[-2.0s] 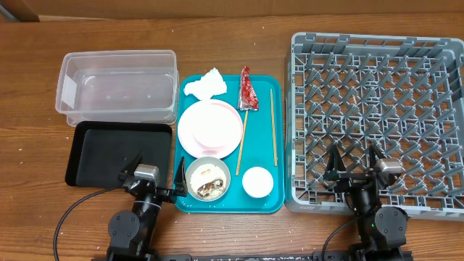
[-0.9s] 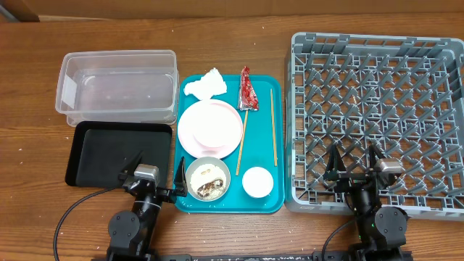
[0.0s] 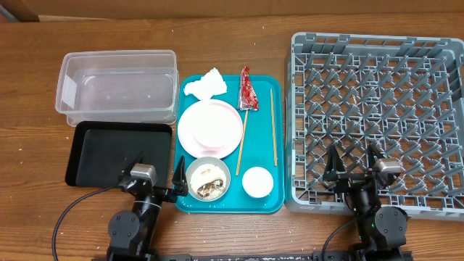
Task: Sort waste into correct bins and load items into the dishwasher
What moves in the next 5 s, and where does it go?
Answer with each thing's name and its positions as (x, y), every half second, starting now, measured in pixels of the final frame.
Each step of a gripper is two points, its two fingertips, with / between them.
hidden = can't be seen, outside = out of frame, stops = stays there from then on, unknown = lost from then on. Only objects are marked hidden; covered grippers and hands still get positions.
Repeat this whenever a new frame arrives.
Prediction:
white cup: (257, 182) (257, 182) (257, 182) (257, 182) (257, 182) (252, 172) (238, 112) (246, 121) (249, 125) (305, 133) (325, 158)
robot's left gripper: (145, 152)/(182, 157) (153, 150)/(190, 161) (162, 123)/(198, 131) (213, 160)/(241, 170) (237, 171)/(257, 182) (241, 162)/(241, 162) (223, 110)/(223, 110) (235, 117)/(235, 117) (238, 120)/(239, 120) (215, 118)/(233, 115) (212, 127)/(238, 126)
robot's right gripper: (332, 146)/(369, 145) (319, 153)/(354, 143) (322, 132)/(360, 126) (301, 130)/(332, 130) (298, 131)/(327, 132) (296, 131)/(325, 132) (280, 131)/(296, 113) (248, 142)/(254, 119) (247, 142)/(251, 124) (317, 145)/(338, 152) (311, 160)/(335, 167)

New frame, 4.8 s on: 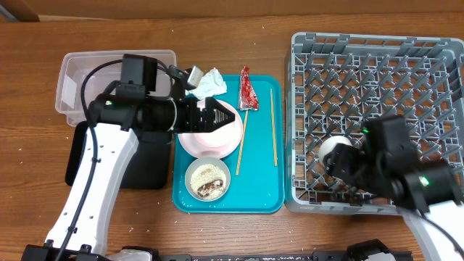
white cup: (335, 151) (310, 168) (309, 163) stops
grey bowl: (208, 178) (208, 178) (208, 178) (207, 178) (205, 177) (194, 170) (171, 160) (148, 151) (135, 140) (135, 140) (180, 127)
white rice: (207, 180) (207, 180) (207, 180) (207, 180) (205, 179) (193, 176) (165, 172) (137, 169) (129, 164) (129, 159) (129, 159)
brown food scrap: (210, 188) (210, 188) (210, 188) (209, 188) (207, 187) (195, 183) (165, 178) (135, 173) (135, 167) stops
robot's left gripper: (211, 120)/(235, 118) (202, 141)/(232, 138) (208, 159)/(240, 165) (216, 174)/(234, 177) (221, 179)/(227, 180) (222, 178)/(222, 178) (219, 168)/(219, 168) (153, 142)/(153, 141) (131, 129)/(131, 128) (130, 130)/(130, 129) (165, 128)/(165, 128)
robot's right gripper: (325, 161)/(349, 170) (300, 160)/(334, 170) (299, 109)/(334, 120) (301, 111)/(335, 121) stops

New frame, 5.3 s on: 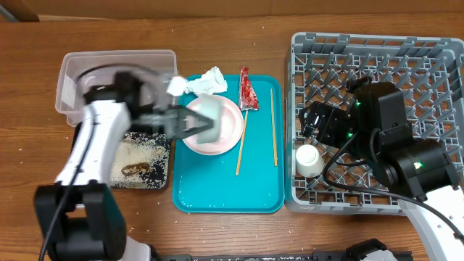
grey bowl: (207, 119) (215, 178) (202, 183) stops
red wrapper: (247, 91) (247, 91) (247, 91) (247, 91) (249, 91) (253, 93) (252, 94) (212, 85) (177, 81) (161, 86) (147, 90)
robot's left gripper: (217, 123)/(217, 123) (235, 186)/(236, 186) (211, 169)/(238, 174) (226, 80)/(256, 85) (242, 89)/(255, 91) (238, 82)/(261, 86) (248, 88)/(252, 89) (226, 78)/(226, 78) (138, 82)/(163, 74) (200, 68)/(225, 72) (214, 86)/(215, 86)
robot's right gripper: (301, 114)/(336, 125) (301, 114)/(336, 125) (301, 114)/(336, 125) (301, 114)/(336, 125) (301, 116)/(337, 127) (301, 116)/(337, 127) (301, 118)/(337, 130) (301, 118)/(337, 130) (301, 118)/(337, 130) (301, 119)/(337, 131) (298, 123)/(335, 134)

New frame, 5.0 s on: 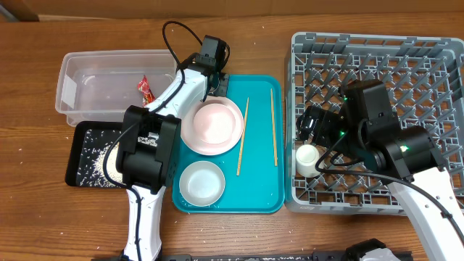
robot's left gripper: (213, 86)/(215, 86) (195, 57)/(195, 57) (134, 79)/(159, 71) (147, 97)/(183, 94) (163, 123)/(207, 132) (157, 98)/(202, 104) (136, 141)/(176, 144) (144, 153)/(181, 156) stops
robot's right gripper: (299, 123)/(335, 134) (298, 123)/(335, 134) (299, 124)/(335, 135) (299, 124)/(335, 136) (299, 124)/(335, 136) (299, 124)/(335, 136) (299, 124)/(335, 136) (299, 124)/(335, 136) (299, 124)/(335, 136) (273, 109)/(302, 115) (224, 127)/(249, 127)

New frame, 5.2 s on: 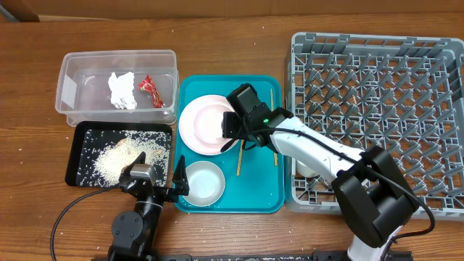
small pink bowl: (214, 123) (220, 121) (302, 103) (383, 90) (389, 96) (373, 95) (367, 102) (375, 97) (377, 95) (358, 96) (366, 95)
robot's right gripper: (224, 125)/(240, 126) (236, 131)/(236, 131) (323, 100)/(323, 100) (408, 113)/(408, 113) (401, 109)/(401, 109) (380, 105)/(380, 106) (377, 110)/(377, 110) (407, 99)/(407, 99) (386, 101)/(386, 101) (365, 103)/(365, 103) (364, 107)/(364, 107)

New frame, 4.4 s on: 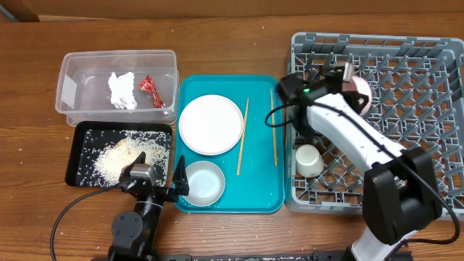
small pink bowl: (357, 96) (364, 95) (372, 94) (389, 96) (369, 95) (365, 98) (384, 102) (388, 101) (370, 103) (353, 110) (346, 114)
robot's right gripper: (366, 101)/(366, 101) (364, 107)/(364, 107) (384, 103)/(384, 103) (400, 107)/(400, 107) (383, 103)/(383, 103) (371, 107)/(372, 107) (399, 109)/(399, 109) (396, 109)/(397, 109) (379, 107)/(388, 107) (334, 97)/(363, 101) (244, 101)/(275, 100)

